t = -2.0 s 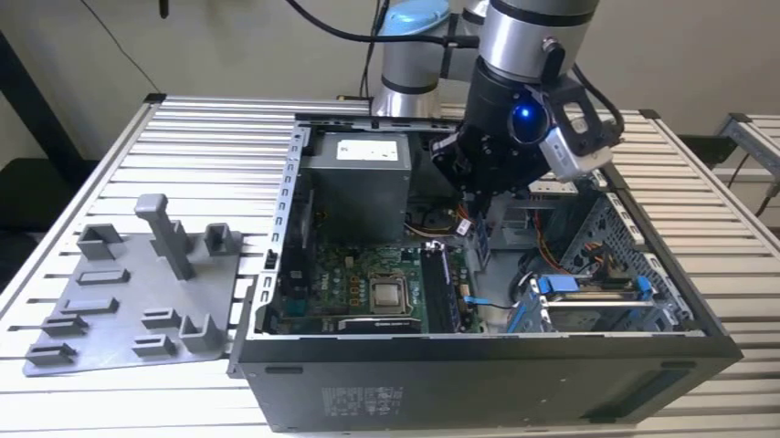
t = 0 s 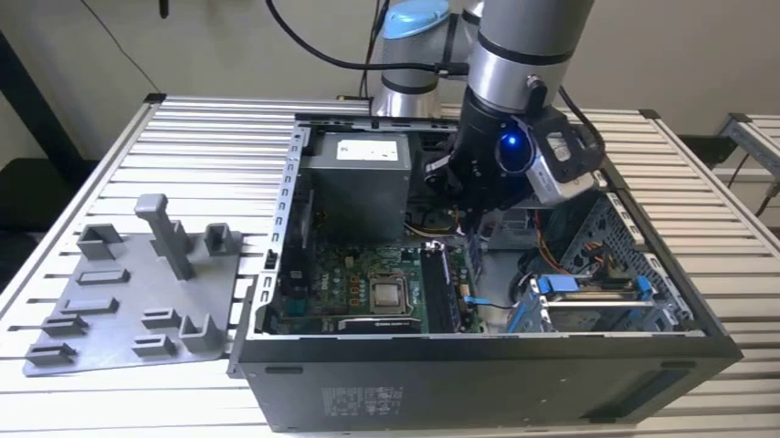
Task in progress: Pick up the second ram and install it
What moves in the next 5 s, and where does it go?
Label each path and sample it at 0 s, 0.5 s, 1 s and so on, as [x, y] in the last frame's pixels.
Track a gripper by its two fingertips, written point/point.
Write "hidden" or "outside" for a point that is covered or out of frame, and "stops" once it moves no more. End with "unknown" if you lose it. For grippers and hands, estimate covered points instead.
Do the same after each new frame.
RAM stick: [474, 254] [468, 259] [463, 263] [458, 267] [454, 270] [449, 274] [446, 279] [442, 282] [439, 284] stops
gripper: [471, 224]/[468, 224] [470, 228]/[466, 228] [462, 231]/[458, 231] [454, 235]/[451, 235] [450, 240]/[447, 240] [447, 244]/[444, 244] [444, 249]/[441, 249] [440, 253]/[437, 254] [438, 258]/[435, 258] [437, 263]/[434, 263] [437, 266]/[434, 266]

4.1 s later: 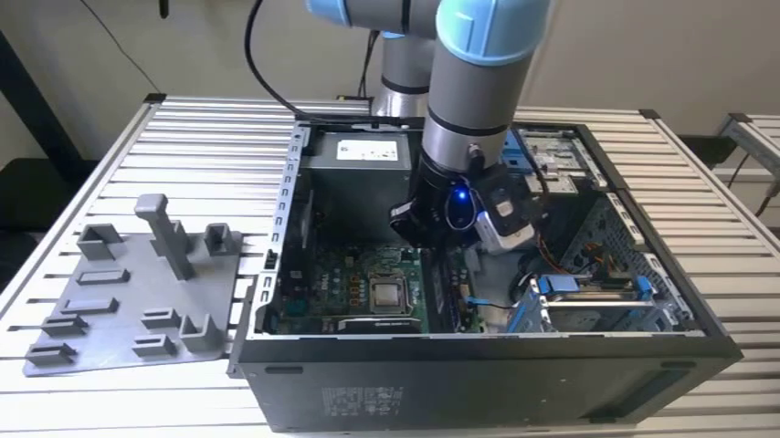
gripper: [438, 259]/[435, 259] [437, 264]/[434, 264] [436, 266]/[433, 266] [434, 268]/[430, 268] [434, 272]/[431, 272] stops

